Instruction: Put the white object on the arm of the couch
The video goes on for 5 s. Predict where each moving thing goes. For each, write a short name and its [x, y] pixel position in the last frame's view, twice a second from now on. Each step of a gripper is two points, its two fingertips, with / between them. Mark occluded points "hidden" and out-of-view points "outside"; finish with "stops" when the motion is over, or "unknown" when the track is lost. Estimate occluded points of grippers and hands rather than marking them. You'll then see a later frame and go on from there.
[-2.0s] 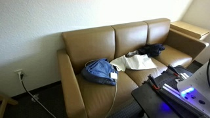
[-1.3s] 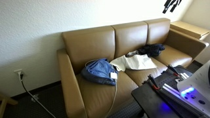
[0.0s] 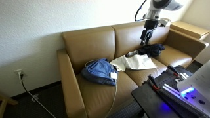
gripper: [146, 43]/[142, 45] [137, 60]/[131, 62] [136, 63]/[130, 66] [132, 73]/[124, 75] [121, 89]/[111, 88] [122, 87]/[112, 88] [120, 86]/[111, 87] [121, 86]/[112, 87] [121, 89]/[112, 90] [117, 91]/[112, 92] [115, 92]/[114, 92]

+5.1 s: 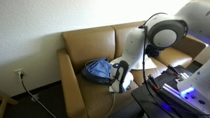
white power adapter with cable: hidden hidden hidden hidden [71, 81] [72, 72] [59, 65] [41, 55] [47, 66] [58, 71] [66, 67]
gripper: [115, 92]/[114, 92] [102, 85]/[101, 84] [88, 89]/[87, 89] [81, 98]/[79, 98] [73, 74]/[72, 73] [79, 69]/[78, 68] [50, 54]/[49, 53] [26, 42]/[24, 41] [44, 59]/[43, 59] [73, 68]/[72, 69] [83, 68]/[82, 68]

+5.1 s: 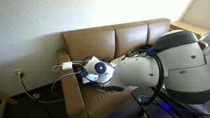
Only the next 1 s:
gripper: [83, 68]/[81, 68] [85, 67]/[77, 69] [101, 55]/[92, 57]

